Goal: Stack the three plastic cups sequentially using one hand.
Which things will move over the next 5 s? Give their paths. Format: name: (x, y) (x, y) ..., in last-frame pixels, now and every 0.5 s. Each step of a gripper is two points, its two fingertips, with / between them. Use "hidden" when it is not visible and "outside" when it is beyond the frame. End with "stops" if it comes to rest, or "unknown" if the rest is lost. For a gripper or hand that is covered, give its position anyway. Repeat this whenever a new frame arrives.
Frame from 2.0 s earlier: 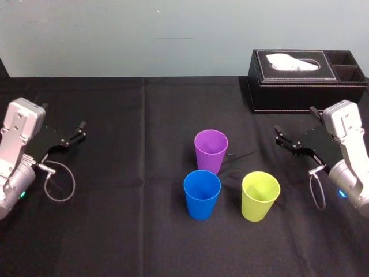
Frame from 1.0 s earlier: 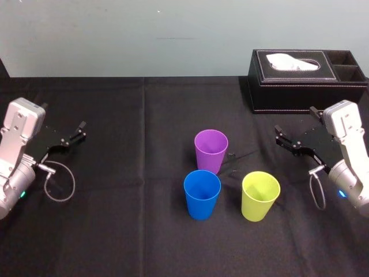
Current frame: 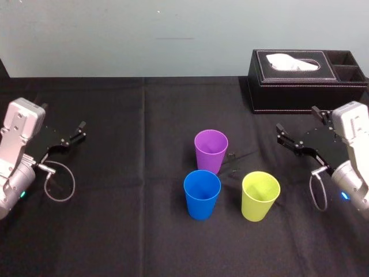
robot's right gripper: (279, 125)/(311, 110) (296, 129)/(330, 115) (305, 149)/(337, 133) (301, 187)/(329, 166) (281, 215)/(305, 190) (265, 219)/(288, 193) (254, 209)/(276, 185) (244, 204)/(266, 180) (238, 202)/(260, 177) (240, 198)/(257, 179) (241, 197)/(257, 180)

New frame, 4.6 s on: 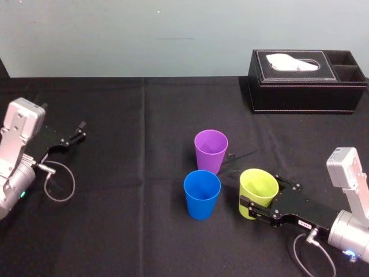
lime green plastic cup: (257, 193) (258, 188) (258, 183) (254, 169) (242, 143) (230, 124) (218, 123) (214, 127) (213, 133) (210, 145) (210, 148)
robot's right gripper: (241, 198)/(257, 180) (241, 197)/(257, 180) (241, 195)/(257, 177) (240, 176)/(258, 158) (226, 146)/(244, 127) (213, 127)/(230, 110) (202, 128)/(219, 110) (198, 132)/(214, 115) (198, 136)/(214, 119) (196, 139)/(218, 116) (196, 139)/(218, 115)

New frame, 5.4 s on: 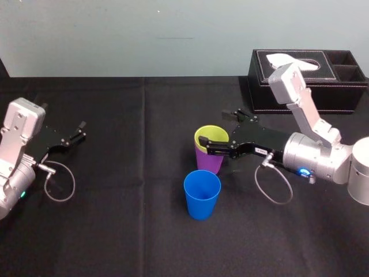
blue plastic cup: (202, 194) (202, 194) (202, 194) (202, 194) (202, 194) (202, 194) (202, 194) (202, 194) (201, 194) (202, 193) (208, 173)
robot's right gripper: (199, 139)/(221, 115) (212, 153)/(233, 128) (227, 185)/(244, 155) (222, 213)/(237, 181) (209, 220)/(224, 188) (202, 215)/(216, 185) (191, 208)/(205, 178) (189, 208)/(203, 178) (190, 204)/(201, 181) (190, 203)/(201, 181) (195, 183)/(208, 161)

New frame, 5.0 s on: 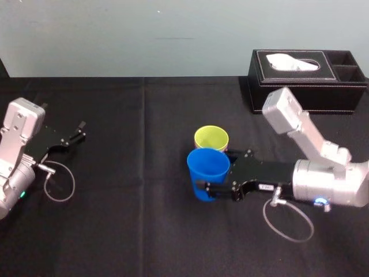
blue plastic cup: (208, 173) (222, 133) (220, 125) (218, 120) (215, 121) (212, 126) (212, 134) (211, 142) stops
robot's right gripper: (195, 183)/(208, 161) (208, 141)/(223, 121) (208, 127)/(223, 109) (202, 125)/(218, 109) (200, 129)/(215, 112) (199, 130)/(215, 111) (198, 132)/(218, 109) (198, 132)/(218, 109) (199, 129)/(220, 107) (230, 98)/(255, 82) (261, 98)/(288, 85)

